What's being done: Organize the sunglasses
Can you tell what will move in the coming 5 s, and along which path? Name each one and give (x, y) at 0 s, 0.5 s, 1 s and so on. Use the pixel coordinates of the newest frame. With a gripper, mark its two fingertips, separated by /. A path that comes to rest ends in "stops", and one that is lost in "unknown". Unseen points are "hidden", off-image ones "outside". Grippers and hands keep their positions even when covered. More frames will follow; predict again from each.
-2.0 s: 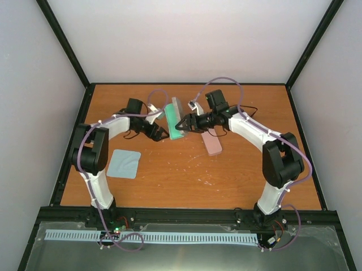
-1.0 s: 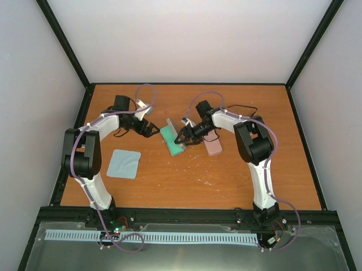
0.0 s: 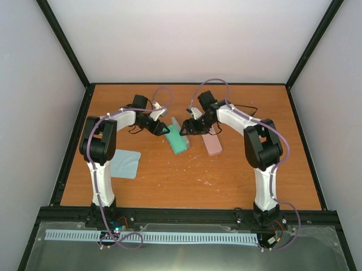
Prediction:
green-lined glasses case: (177, 137) (177, 136) (177, 135) (177, 133) (175, 128) (173, 123) (172, 120) stops
robot's left gripper: (162, 127)/(169, 132) (162, 124)/(167, 128) (165, 125)/(168, 128) (165, 129)/(165, 129) (162, 129)/(162, 129) (157, 127)/(157, 127) (154, 123)/(156, 123) (147, 127)/(159, 129) (142, 124)/(155, 128) (84, 122)/(99, 124) (72, 135)/(87, 133)
robot's right gripper: (181, 134)/(192, 134) (183, 128)/(195, 127) (187, 126)/(200, 125) (198, 124)/(206, 124) (211, 121)/(219, 122) (213, 122)/(221, 124) (213, 124)/(221, 127) (213, 124)/(222, 127) (211, 124)/(220, 127) (142, 141)/(142, 141) (129, 168)/(129, 168)

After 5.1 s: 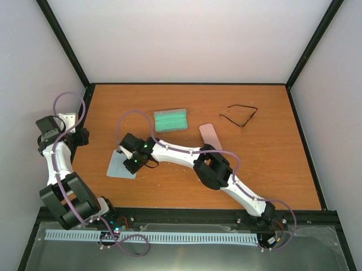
light blue cleaning cloth: (124, 164) (137, 167) (153, 171) (168, 175) (173, 174) (173, 174) (173, 174) (173, 174) (174, 172) (179, 163) (180, 161)
robot's left gripper: (73, 134)/(88, 133) (77, 138)/(92, 136) (99, 141)/(111, 141) (123, 140)/(133, 143) (125, 135)/(134, 137) (126, 135)/(134, 136) (126, 134)/(134, 135) (125, 134)/(134, 135) (138, 138)/(146, 142) (159, 148)/(164, 152) (165, 148)/(169, 151)
robot's right gripper: (129, 168)/(129, 168) (137, 175)/(137, 174) (162, 175)/(162, 175) (178, 178)/(181, 177) (175, 153)/(181, 150) (183, 159)/(191, 155) (178, 161)/(185, 157) (177, 163)/(182, 160) (180, 159)/(180, 159) (189, 150)/(189, 150) (189, 149)/(189, 149)

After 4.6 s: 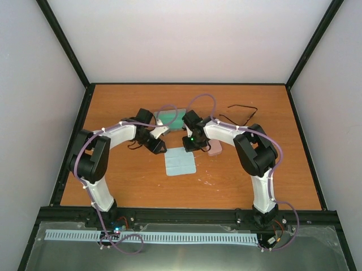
robot's left gripper: (161, 147)/(166, 151) (166, 149)/(170, 152) (166, 148)/(169, 150) (167, 154)/(167, 154) (168, 149)/(168, 149) (167, 146)/(167, 146) (170, 155)/(170, 155) (170, 160)/(170, 160) (170, 167)/(170, 167) (166, 169)/(167, 171) (166, 154)/(172, 165)
robot's right gripper: (189, 150)/(189, 150) (189, 149)/(189, 149) (189, 149)/(189, 149) (190, 149)/(190, 149) (191, 149)/(191, 149) (191, 147)/(191, 147) (192, 152)/(192, 152) (191, 162)/(193, 161) (189, 164)/(195, 162) (188, 158)/(195, 156) (190, 157)/(198, 156)

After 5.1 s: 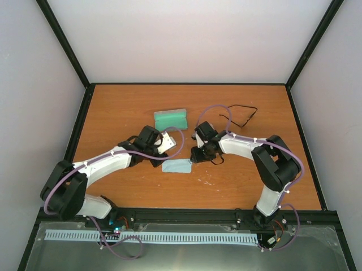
robot's left gripper: (164, 151)/(169, 158) (163, 159)/(167, 164) (165, 160)/(166, 162) (165, 160)/(166, 162) (166, 159)/(167, 161) stops
robot's right gripper: (191, 159)/(198, 158) (188, 158)/(195, 157) (180, 159)/(186, 158) (178, 164)/(183, 163) (180, 170)/(185, 169) (183, 167)/(186, 166) (185, 166)/(189, 165) (188, 168)/(190, 168) (186, 167)/(186, 167) (182, 170)/(187, 168) (185, 168)/(189, 167)

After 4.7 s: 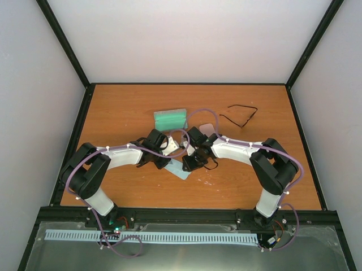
robot's right gripper: (183, 169)/(188, 168) (185, 168)/(188, 166) (185, 167)/(187, 166) (190, 171)/(195, 169) (193, 165)/(198, 164) (189, 168)/(194, 167) (190, 168)/(190, 167) (188, 160)/(190, 159) (184, 158)/(190, 156) (185, 164)/(190, 162) (184, 164)/(184, 164)

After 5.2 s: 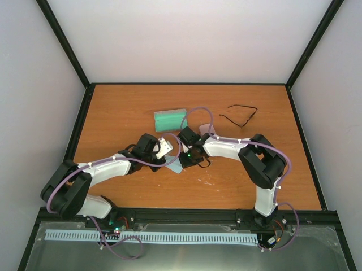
light blue cleaning cloth: (173, 164) (175, 160) (180, 152) (180, 152) (180, 152) (180, 152) (180, 153) (180, 154) (180, 156) stops
robot's left gripper: (164, 157)/(164, 157) (166, 155)/(166, 155) (170, 149)/(170, 149) stops
robot's right gripper: (184, 164)/(184, 164) (187, 159)/(187, 158) (191, 149)/(196, 147) (184, 145)/(188, 144) (181, 151)/(185, 150) (178, 150)/(182, 149) (178, 153)/(182, 152) (178, 155)/(182, 155) (177, 157)/(181, 157) (178, 160)/(179, 160) (174, 182)/(177, 181)

